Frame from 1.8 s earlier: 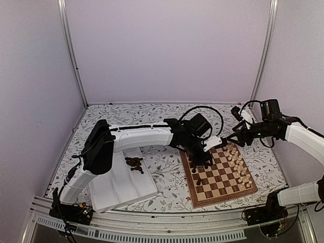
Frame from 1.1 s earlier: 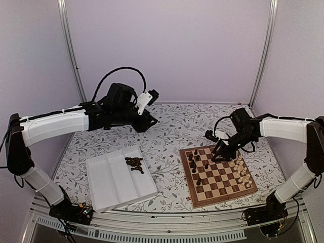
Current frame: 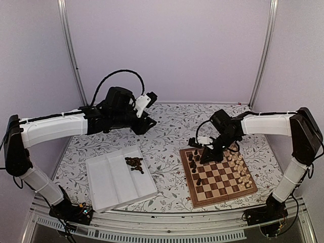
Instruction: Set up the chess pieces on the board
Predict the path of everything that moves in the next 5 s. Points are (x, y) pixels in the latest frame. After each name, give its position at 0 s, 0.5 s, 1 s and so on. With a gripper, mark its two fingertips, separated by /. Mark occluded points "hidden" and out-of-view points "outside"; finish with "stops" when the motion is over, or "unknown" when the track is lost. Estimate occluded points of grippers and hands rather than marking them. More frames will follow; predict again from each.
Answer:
dark chess piece: (137, 160) (137, 160) (137, 160) (137, 160) (137, 160) hidden hidden hidden hidden hidden (147, 164)
dark chess piece: (140, 170) (140, 170) (140, 170) (140, 170) (140, 170) (140, 170) (141, 170) (141, 170) (141, 172) (142, 176) (146, 178)
robot's left gripper: (147, 116)/(155, 123) (148, 116)/(155, 123) (148, 115)/(155, 123) (148, 115)/(156, 123) (139, 139)/(145, 144) (133, 162)/(138, 166) (133, 167)/(137, 172) (133, 170)/(135, 173) (134, 169)/(135, 171) (138, 166)/(139, 167) (152, 164)/(153, 165)
robot's right gripper: (201, 162)/(201, 161) (199, 164)/(199, 163) (199, 165)/(199, 162) (200, 164)/(200, 161) (217, 134)/(224, 117) (222, 140)/(226, 130) (221, 146)/(224, 137) (220, 147)/(223, 138) (210, 154)/(211, 144) (182, 159)/(181, 150) (166, 170)/(163, 159)

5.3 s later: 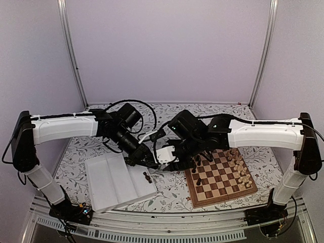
dark chess piece: hidden hidden hidden (170, 148) (171, 145) (173, 143) (174, 142) (176, 125) (183, 139) (185, 145) (186, 150)
robot's left gripper: (156, 167)/(157, 167) (159, 169)/(159, 169) (150, 158)/(152, 162) (159, 143)/(162, 154) (168, 138)/(172, 147) (172, 139)/(174, 145) (172, 140)/(173, 142) (175, 119)/(176, 121) (184, 137)/(185, 138) (186, 142)/(187, 144) (187, 148)/(189, 149)
robot's right gripper: (164, 171)/(160, 160) (161, 169)/(159, 165) (165, 170)/(164, 166) (174, 146)/(173, 143) (173, 149)/(173, 146) (173, 149)/(173, 146) (173, 149)/(172, 144) (215, 140)/(217, 132) (225, 142)/(230, 134) stops

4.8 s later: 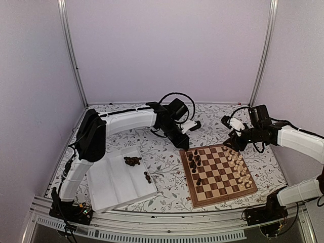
robot's left gripper: (187, 147)/(188, 148) (189, 150)/(191, 152) (190, 151)/(191, 152) (188, 149)/(191, 153) (188, 142)/(191, 147) (155, 151)/(159, 155) (136, 165)/(140, 167) (142, 178)/(147, 179) (144, 180)/(150, 181) (147, 179)/(153, 180) (147, 180)/(154, 181)

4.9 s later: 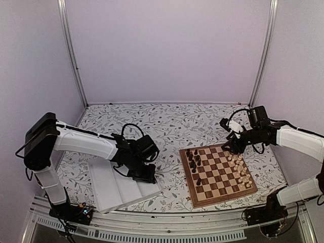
dark chess piece: (153, 180) (147, 181) (142, 182) (142, 184) (139, 186) (135, 183) hidden (147, 151) (148, 152) stops
robot's left gripper: (147, 180)/(154, 181) (139, 177)/(147, 178) (142, 178)/(150, 180) (138, 183)/(146, 185) (135, 184)/(141, 187) (134, 183)/(137, 185) (138, 164)/(140, 166) (144, 154)/(146, 156) (147, 155)/(149, 158) stops
robot's right gripper: (222, 147)/(227, 139) (222, 148)/(227, 139) (222, 149)/(227, 139) (221, 149)/(227, 140) (221, 149)/(226, 139) (221, 148)/(226, 139) (202, 134)/(204, 126) (160, 143)/(160, 139) (151, 150)/(151, 146) (150, 151)/(150, 150) (150, 151)/(150, 150)

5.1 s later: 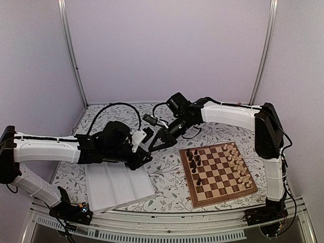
dark chess piece: (149, 153) (152, 150) (169, 145) (194, 168) (201, 192) stops
dark chess pawn: hidden hidden hidden (135, 162) (135, 162) (135, 162) (135, 162) (140, 164) (152, 167) (163, 170) hidden
robot's left gripper: (147, 155)/(151, 159) (149, 158)/(150, 160) (143, 148)/(144, 149) (134, 138)/(136, 139) (133, 137)/(135, 138) (134, 138)/(135, 138) (134, 138)/(136, 139) (138, 143)/(139, 144) (158, 163)/(158, 163) (166, 170)/(166, 171) (165, 175)/(165, 175)
robot's right gripper: (150, 151)/(150, 150) (151, 150)/(151, 149) (173, 136)/(173, 135) (195, 174)/(195, 172) (201, 194)/(201, 191) (201, 194)/(200, 192) (201, 196)/(199, 190) (198, 192)/(195, 184) (178, 153)/(177, 141) (168, 167)/(165, 156) (166, 169)/(164, 165)

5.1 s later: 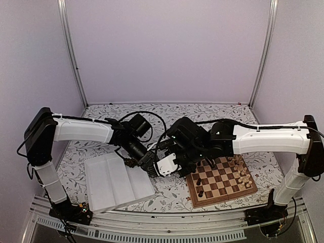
dark chess pawn: hidden hidden (192, 128) (198, 125) (205, 122) (207, 125) (216, 158) (214, 180) (212, 187) stops
robot's left gripper: (165, 175)/(165, 176) (156, 158)/(160, 164) (153, 90)/(163, 103) (197, 112)/(200, 124) (205, 117)/(206, 123) (206, 122)/(206, 125) (217, 168)/(217, 171) (216, 179)/(216, 181) (214, 182)/(214, 189) (189, 135)/(192, 144) (148, 119)/(155, 126)
robot's right gripper: (165, 169)/(164, 166) (174, 164)/(173, 161) (196, 129)/(196, 127) (208, 122)/(207, 120) (208, 123)/(208, 121) (218, 129)/(217, 120) (236, 128)/(239, 122) (236, 126)/(240, 120) (236, 127)/(240, 121) (227, 151)/(228, 142) (218, 186)/(215, 176)

